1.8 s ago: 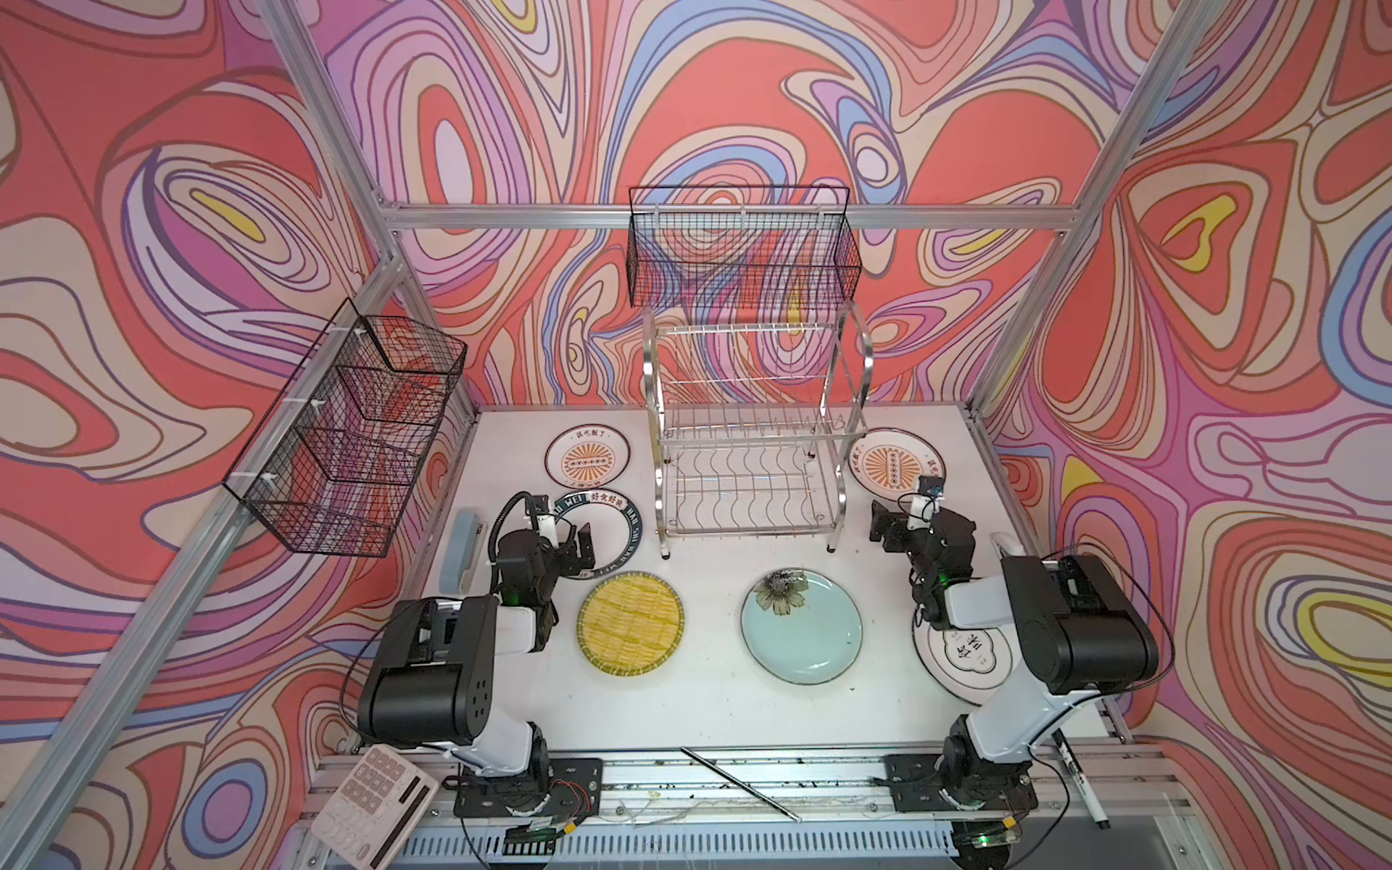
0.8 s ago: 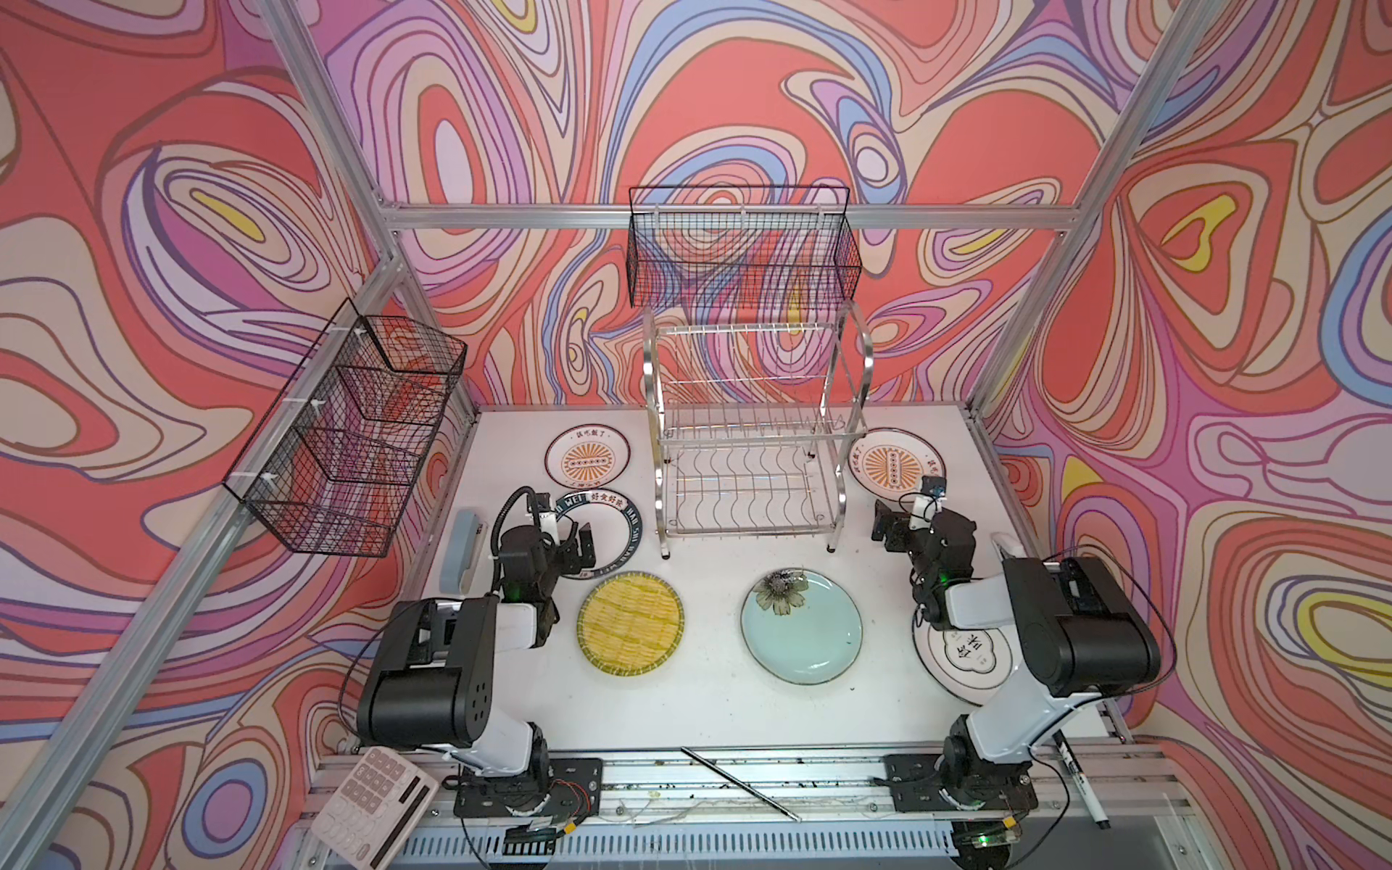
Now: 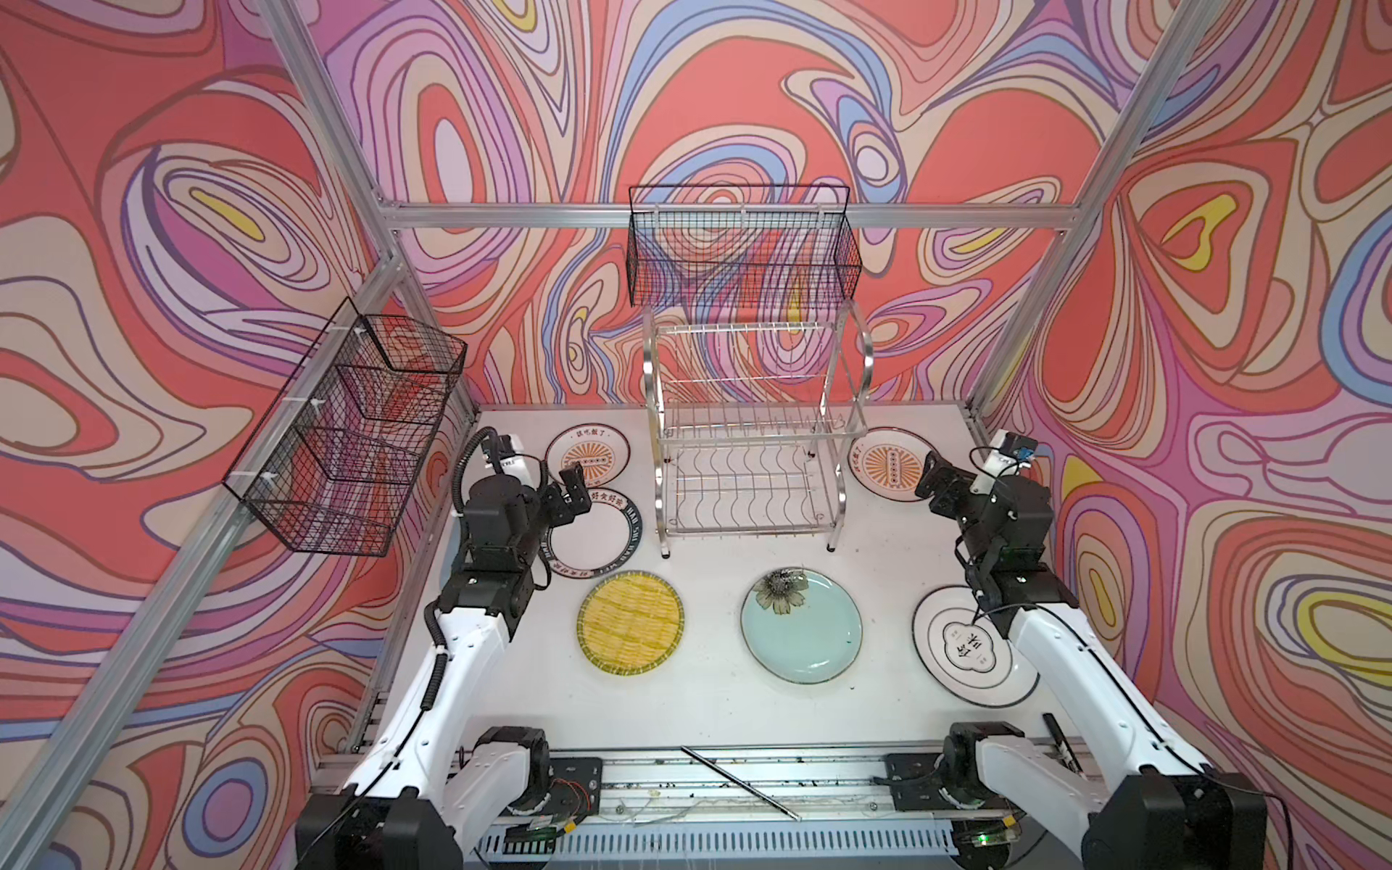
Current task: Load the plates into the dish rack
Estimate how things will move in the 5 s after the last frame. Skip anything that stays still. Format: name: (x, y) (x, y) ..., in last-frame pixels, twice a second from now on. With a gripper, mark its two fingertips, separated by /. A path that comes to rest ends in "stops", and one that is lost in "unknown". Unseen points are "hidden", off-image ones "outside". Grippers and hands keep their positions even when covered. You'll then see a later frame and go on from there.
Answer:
light green plate with flower: (800, 624) (800, 624) (800, 624) (800, 624) (797, 624) (794, 624) (788, 623) (781, 620) (780, 615) (774, 603) (769, 590)
robot's left gripper: (524, 481)/(578, 466) (535, 500)/(583, 477) (539, 502)/(585, 474) (541, 502)/(586, 474) (552, 502)/(595, 477) (560, 504)/(602, 480) (565, 504)/(607, 482) (566, 507)/(609, 485) (571, 508)/(612, 487) (595, 545)/(632, 525) (683, 578)/(713, 569)
robot's right gripper: (930, 456)/(982, 474) (882, 508)/(921, 525) (862, 577)/(890, 595) (846, 602)/(867, 616) (838, 609)/(854, 621) (833, 610)/(845, 619) (830, 619)/(836, 624) (827, 620)/(827, 620) (830, 621)/(830, 621) (827, 609)/(827, 609) (817, 583)/(817, 583)

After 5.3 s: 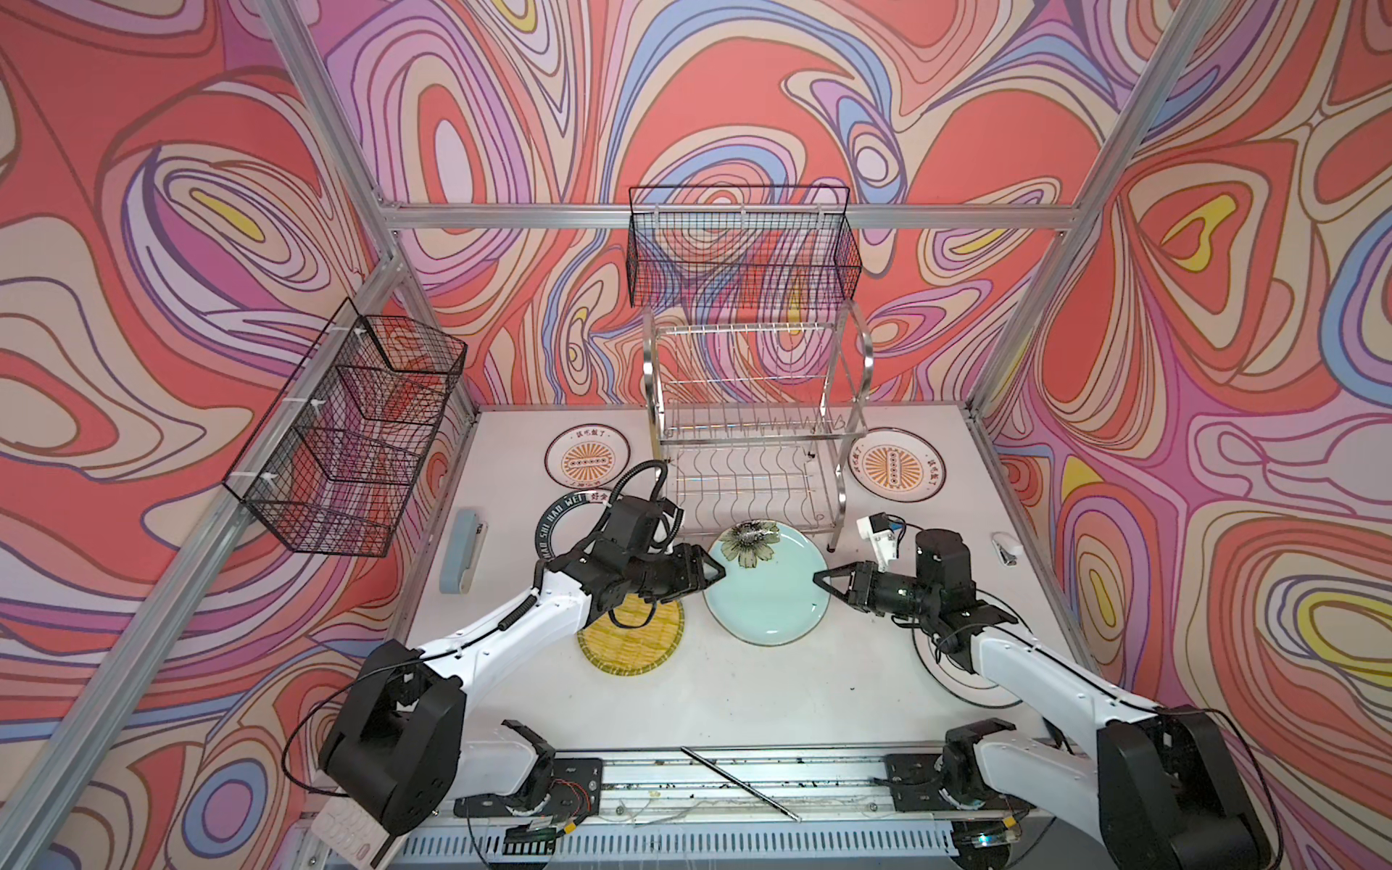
light green plate with flower: (766, 583) (759, 577) (753, 572) (747, 563) (743, 558) (740, 555) (742, 552) (741, 549) (740, 552) (748, 547) (756, 546)
robot's left gripper: (703, 581)/(724, 573) (711, 576)/(715, 574) (706, 571)/(708, 569) (698, 562)/(700, 561) (696, 558)/(698, 557) (693, 555)/(695, 554) (697, 553)/(699, 552) (695, 549)/(697, 548) (690, 554)/(701, 549) (675, 543)/(698, 538) (643, 500)/(679, 503)
robot's right gripper: (814, 577)/(814, 577) (804, 573)/(805, 573) (798, 566)/(798, 566) (786, 551)/(790, 555) (777, 550)/(782, 554) (772, 546)/(776, 551) (757, 561)/(759, 565) (757, 556)/(758, 559) (757, 559)/(758, 561) (767, 554)/(769, 556) (774, 554)/(777, 555)

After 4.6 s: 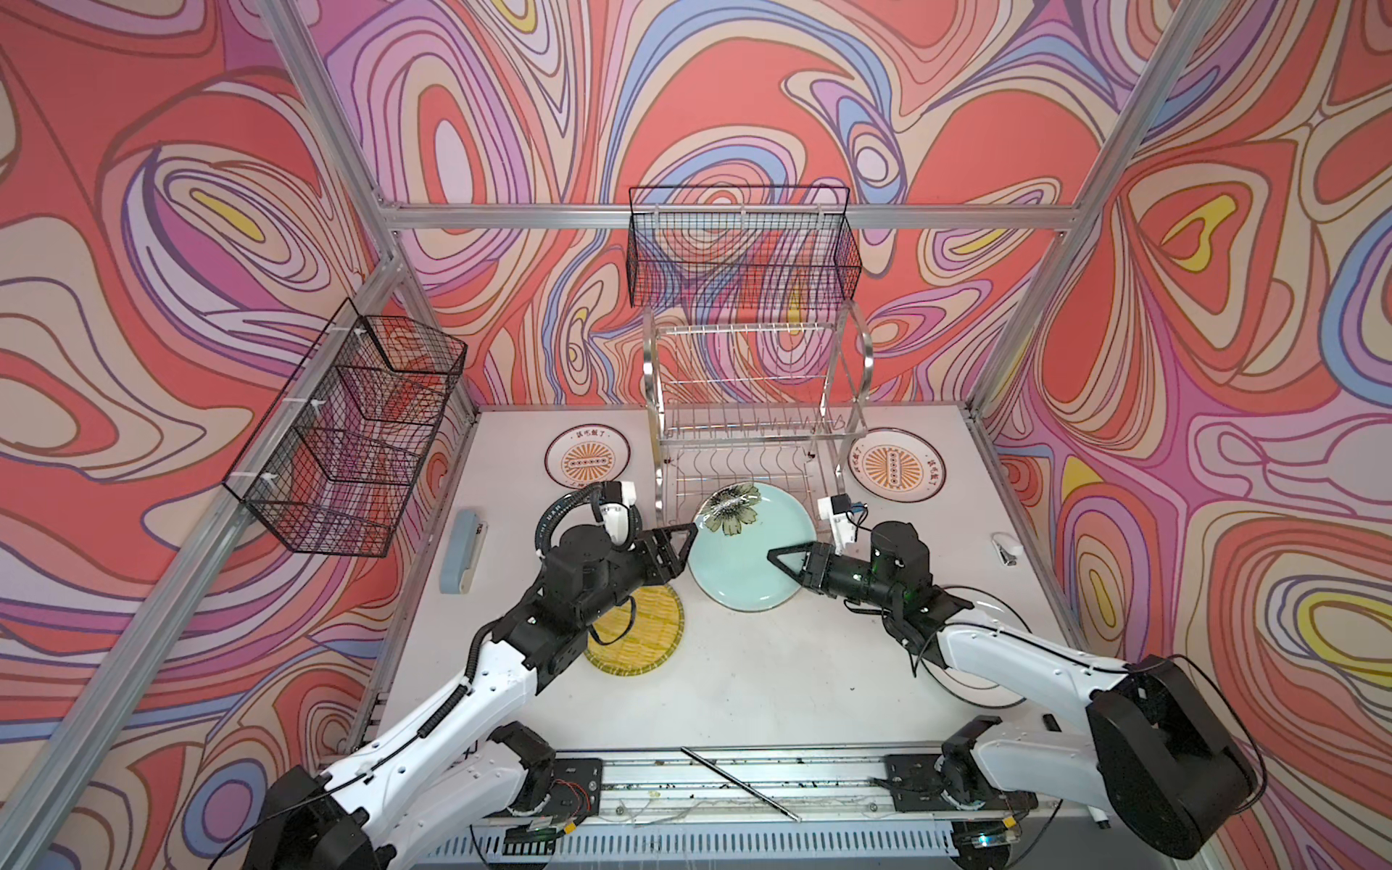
light green plate with flower: (750, 546) (757, 546) (758, 493) (771, 431) (790, 364) (808, 329) (820, 311) (822, 315) (830, 324) (833, 328) (827, 348)
robot's left gripper: (668, 530)/(695, 526) (639, 498)/(677, 503) (627, 492)/(668, 499) (640, 496)/(679, 509) (651, 506)/(687, 521) stops
robot's right gripper: (769, 554)/(771, 556) (777, 554)/(780, 555) (782, 510)/(784, 509) (782, 446)/(785, 446) (808, 377)/(813, 376) (823, 348)/(830, 348) (845, 325)/(853, 325) (834, 334)/(842, 334) (849, 337)/(857, 337) (847, 342)/(855, 342) (839, 360)/(847, 360)

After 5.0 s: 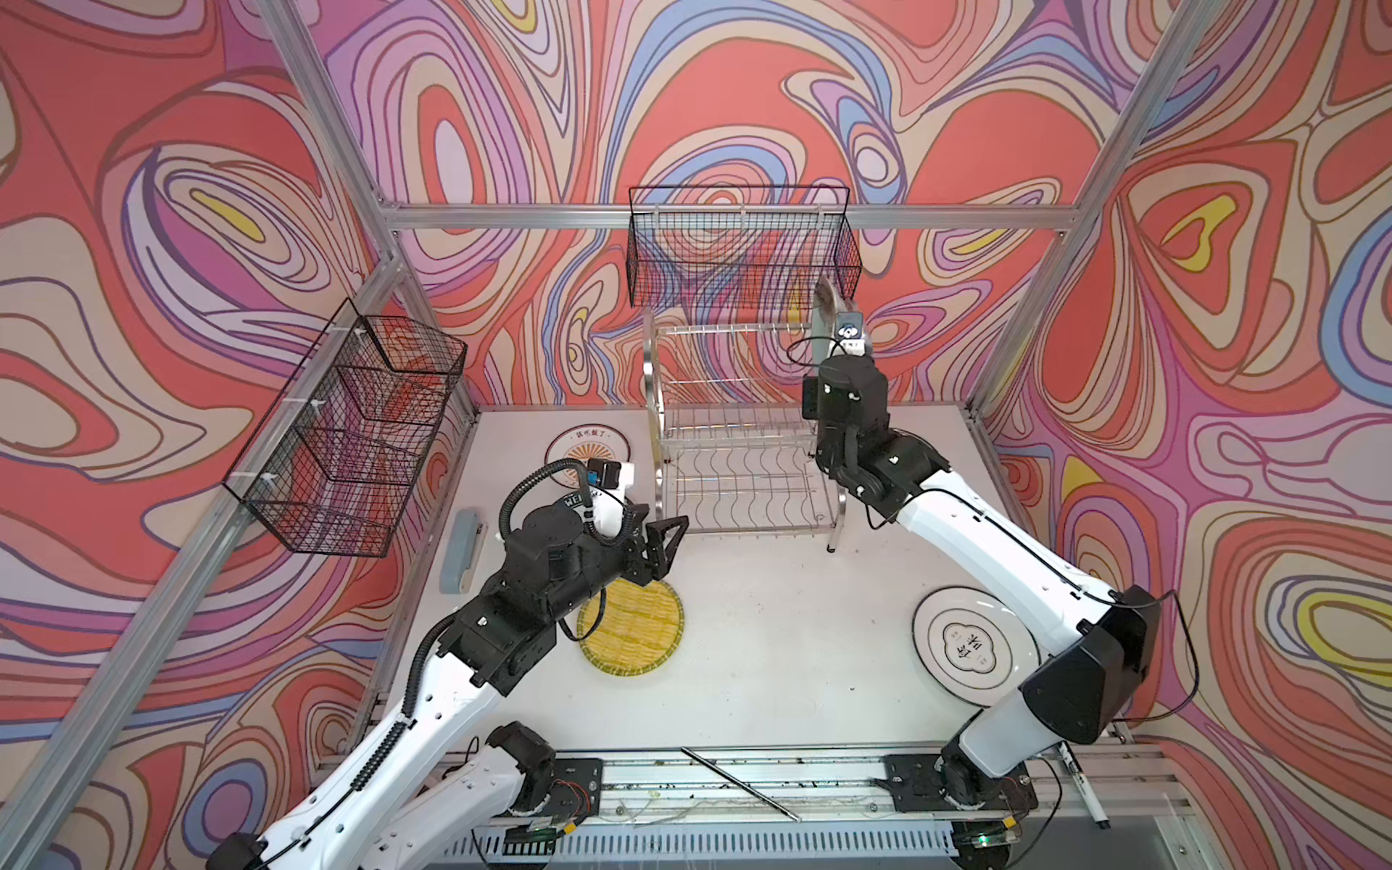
robot's left gripper: (650, 508)/(687, 521) (648, 510)/(685, 522) (647, 510)/(684, 522) (647, 510)/(684, 522) (647, 510)/(684, 522) (647, 510)/(684, 521) (649, 507)/(686, 519) (655, 512)/(691, 522) (654, 514)/(691, 523) (648, 533)/(687, 540) (639, 537)/(679, 540)
robot's right gripper: (839, 360)/(847, 360) (836, 368)/(844, 368) (832, 368)/(840, 368) (823, 355)/(853, 356) (817, 336)/(864, 336) (828, 322)/(884, 321) (807, 346)/(866, 339) (788, 399)/(839, 383) (755, 445)/(794, 419) (728, 508)/(751, 489) (692, 568)/(712, 560)

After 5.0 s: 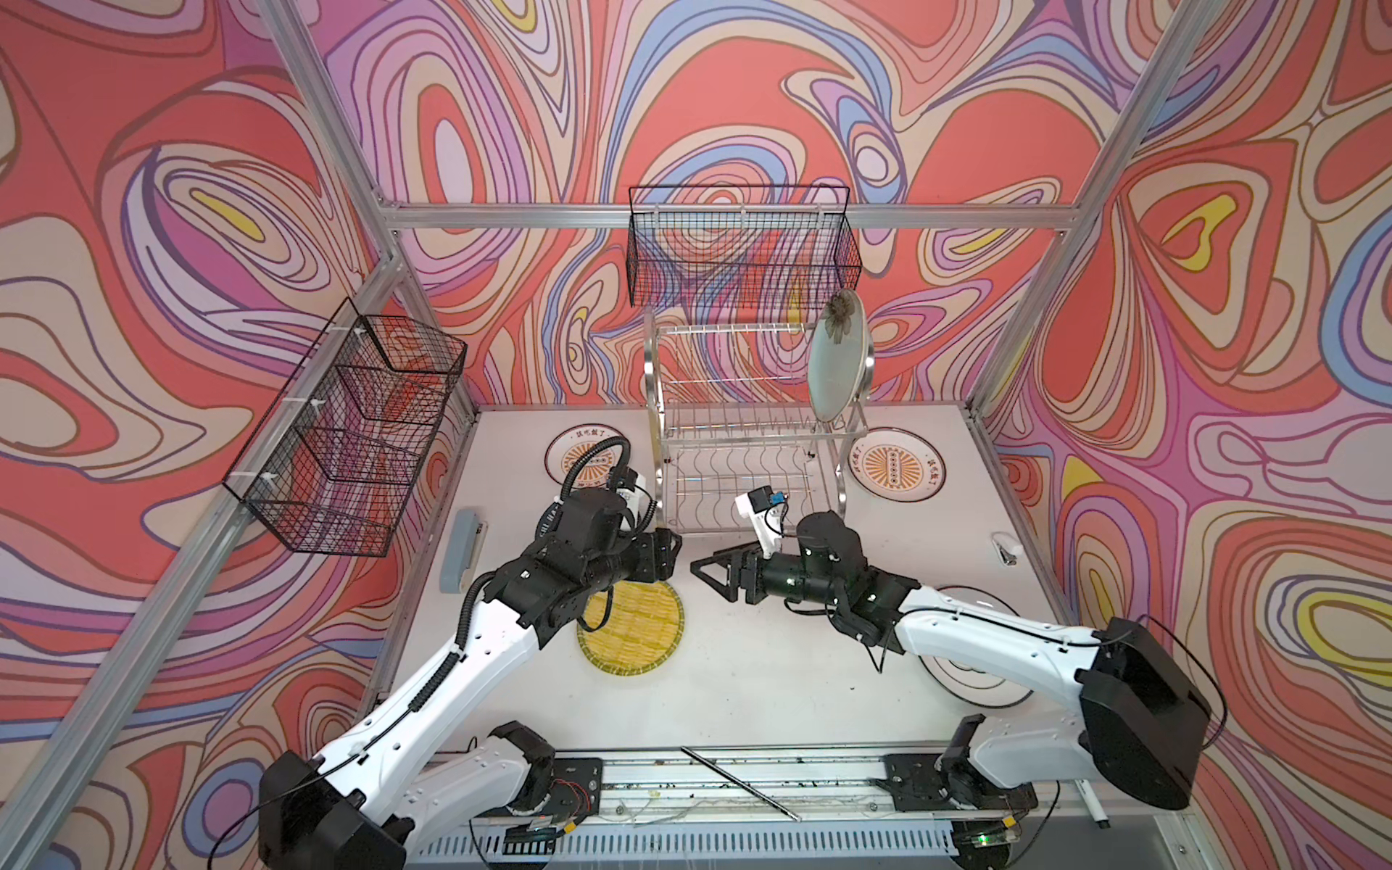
yellow woven plate: (631, 622) (631, 622) (631, 622) (631, 622) (631, 622) (631, 622) (631, 622) (629, 622) (639, 613) (656, 597) (682, 570)
robot's left gripper: (639, 537)/(679, 540) (612, 547)/(650, 541) (604, 548)/(643, 541) (604, 548)/(643, 541) (610, 542)/(649, 539) (613, 544)/(651, 541) (613, 545)/(651, 541) (613, 545)/(651, 542) (613, 544)/(650, 540) (607, 538)/(644, 534) (621, 541)/(656, 537)
robot's right gripper: (692, 568)/(712, 560) (688, 588)/(707, 595) (675, 601)/(694, 612) (671, 613)/(689, 623) (667, 615)/(681, 623) (667, 618)/(677, 624) (669, 621)/(673, 624) (669, 620)/(671, 621) (679, 615)/(679, 615) (696, 594)/(696, 594) (734, 547)/(735, 548)

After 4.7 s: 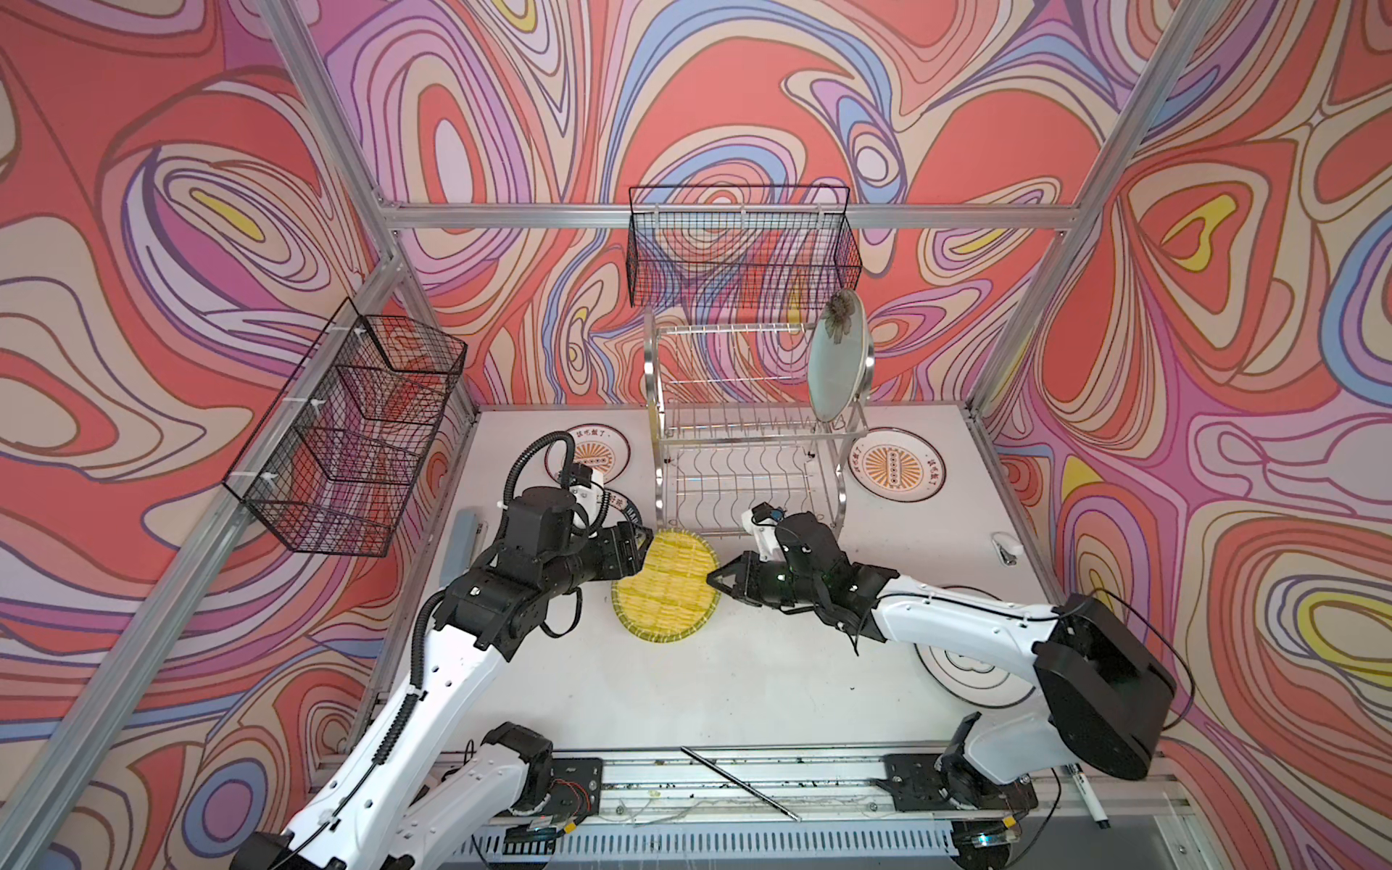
yellow woven plate: (666, 585) (693, 560) (706, 549) (709, 543) (711, 538) (715, 535) (714, 526) (712, 496) (711, 432) (719, 406) (729, 407)
robot's left gripper: (614, 537)/(651, 534) (628, 542)/(661, 538) (645, 543)/(673, 540) (663, 535)/(683, 534) (668, 530)/(678, 530) (676, 529)/(678, 529) (676, 526)/(678, 526) (669, 499)/(671, 499) (656, 429)/(658, 429) (680, 418)/(682, 418) (686, 421)/(687, 422)
robot's right gripper: (710, 578)/(710, 578) (746, 543)/(746, 543) (753, 545)/(753, 546) (756, 543)/(757, 543) (758, 538)/(758, 538) (761, 537)/(761, 537) (763, 534)/(765, 534) (770, 519)/(776, 515) (780, 445)/(794, 440) (757, 429)/(772, 426) (756, 418)/(760, 416)

